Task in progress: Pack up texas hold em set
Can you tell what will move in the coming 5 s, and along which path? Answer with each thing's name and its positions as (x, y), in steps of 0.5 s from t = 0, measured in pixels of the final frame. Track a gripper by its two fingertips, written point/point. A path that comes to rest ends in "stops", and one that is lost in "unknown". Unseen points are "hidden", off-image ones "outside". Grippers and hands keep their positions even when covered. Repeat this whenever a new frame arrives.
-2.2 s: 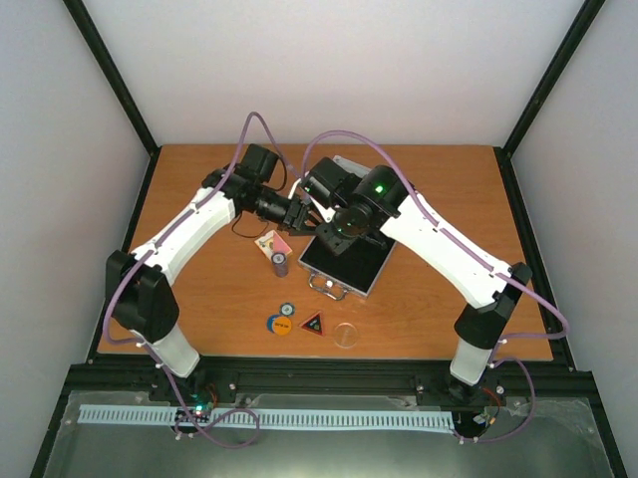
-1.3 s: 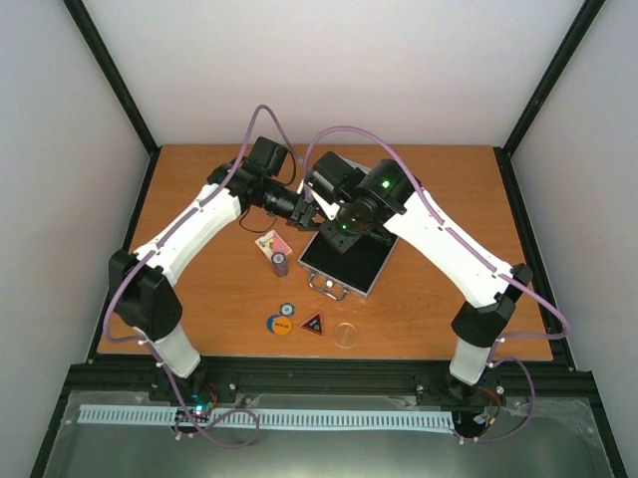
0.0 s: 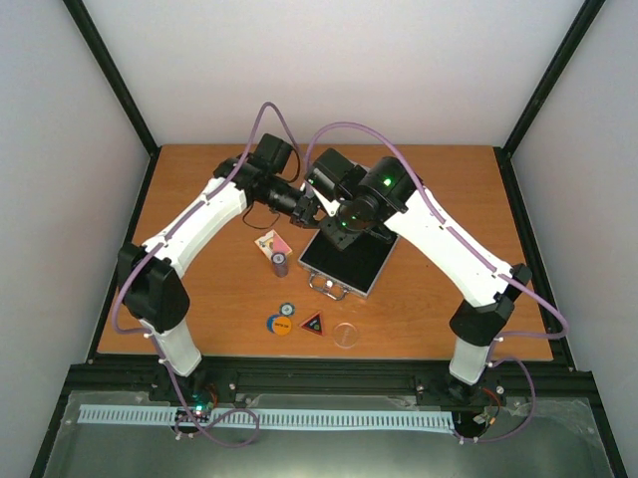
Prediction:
robot's left gripper: (344, 229)/(345, 228) (344, 224)/(345, 224) (346, 228)/(347, 228) (347, 235)/(348, 235) (341, 234)/(342, 233) (335, 232)/(337, 232) (328, 233)/(330, 235) (328, 222)/(329, 225) (328, 234)/(329, 238) (329, 232)/(329, 236) (334, 239)/(333, 243)
robot's right gripper: (334, 235)/(347, 223) (333, 231)/(351, 217) (333, 235)/(360, 214) (330, 241)/(363, 213) (342, 223)/(380, 194) (373, 207)/(420, 187) (418, 197)/(471, 189) (428, 204)/(480, 198) (436, 207)/(487, 204) stops

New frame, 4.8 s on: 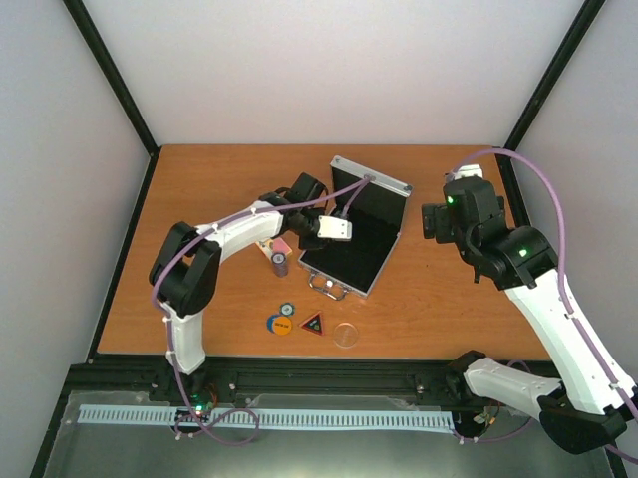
robot's left gripper: (333, 238)/(332, 242) (337, 229)/(337, 233) (339, 227)/(338, 230) (339, 221)/(338, 225) (339, 220)/(338, 224) (338, 217)/(336, 226) (336, 213)/(334, 223) (336, 208)/(334, 219) (336, 204)/(335, 215) (336, 199)/(335, 211) (335, 195)/(334, 207)
robot's right gripper: (433, 208)/(483, 204) (431, 211)/(479, 205) (429, 214)/(477, 207) (428, 216)/(475, 210) (426, 218)/(473, 211) (424, 219)/(470, 212) (422, 222)/(467, 215) stops

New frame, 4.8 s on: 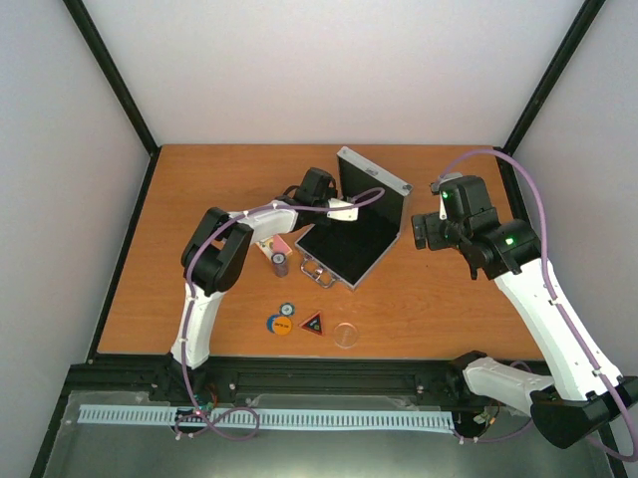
robot's left gripper: (335, 196)/(334, 209) (334, 197)/(333, 210) (333, 194)/(333, 207) (326, 201)/(326, 215) (320, 186)/(325, 205) (295, 162)/(317, 197) (243, 144)/(283, 165) (195, 151)/(244, 160) (182, 166)/(231, 172) (174, 178)/(223, 184) (176, 188)/(224, 196)
robot's right gripper: (419, 223)/(464, 215) (418, 224)/(462, 216) (418, 224)/(463, 216) (414, 226)/(458, 217) (403, 230)/(444, 221) (391, 243)/(429, 235) (344, 270)/(380, 255) (300, 278)/(330, 265) (282, 302)/(305, 294) (268, 311)/(291, 303) (272, 312)/(294, 306)

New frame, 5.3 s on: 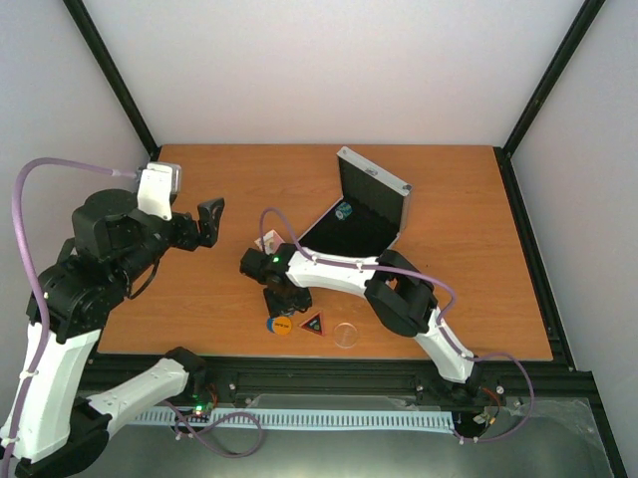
robot's left gripper: (177, 192)/(224, 200) (178, 195)/(225, 203) (179, 196)/(226, 205) (179, 196)/(226, 205) (176, 197)/(223, 206) (174, 199)/(221, 208) (172, 199)/(220, 208) stops
robot's right gripper: (279, 313)/(299, 307) (283, 312)/(295, 308) (283, 310)/(302, 304) (277, 308)/(298, 301) (279, 309)/(296, 304) (280, 318)/(298, 312) (282, 316)/(296, 311) (284, 314)/(301, 308) (253, 294)/(279, 286) (258, 290)/(282, 284) (265, 285)/(283, 281)

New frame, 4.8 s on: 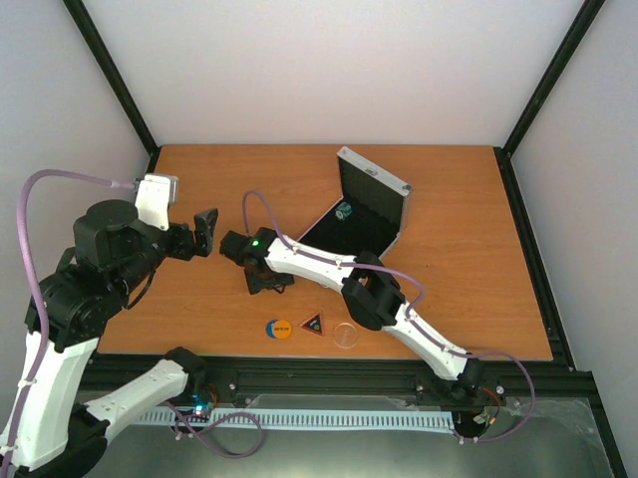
robot's right gripper: (261, 286)/(285, 281) (266, 285)/(281, 281) (284, 290)/(293, 287) (287, 296)/(308, 290) (291, 290)/(309, 285) (290, 292)/(309, 287) (288, 296)/(310, 290) (291, 296)/(307, 292) (293, 296)/(306, 293) (295, 299)/(312, 293) (282, 292)/(306, 284)

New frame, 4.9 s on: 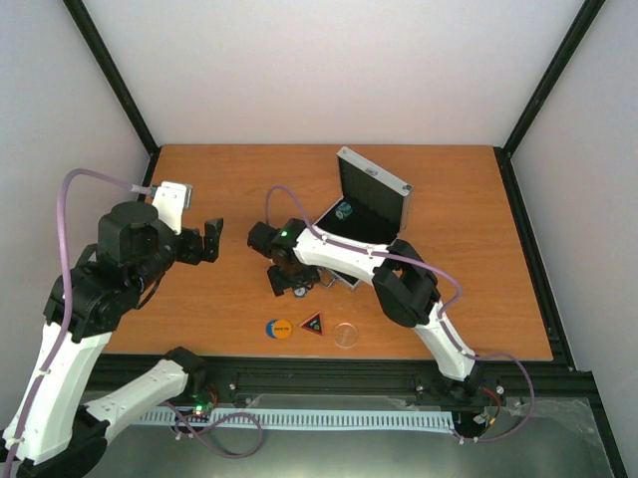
teal and white poker chip: (300, 291) (300, 291) (300, 291) (301, 291) (294, 295) (282, 302) (281, 303) (281, 303) (281, 303) hidden hidden
robot's right gripper: (282, 292)/(306, 284) (288, 298)/(310, 290) (289, 295)/(308, 287) (292, 295)/(307, 289) (300, 293)/(305, 291) (280, 285)/(301, 277) (272, 303)/(292, 294) (273, 310)/(293, 301) (271, 312)/(290, 302) (276, 312)/(289, 304) (278, 311)/(290, 304)

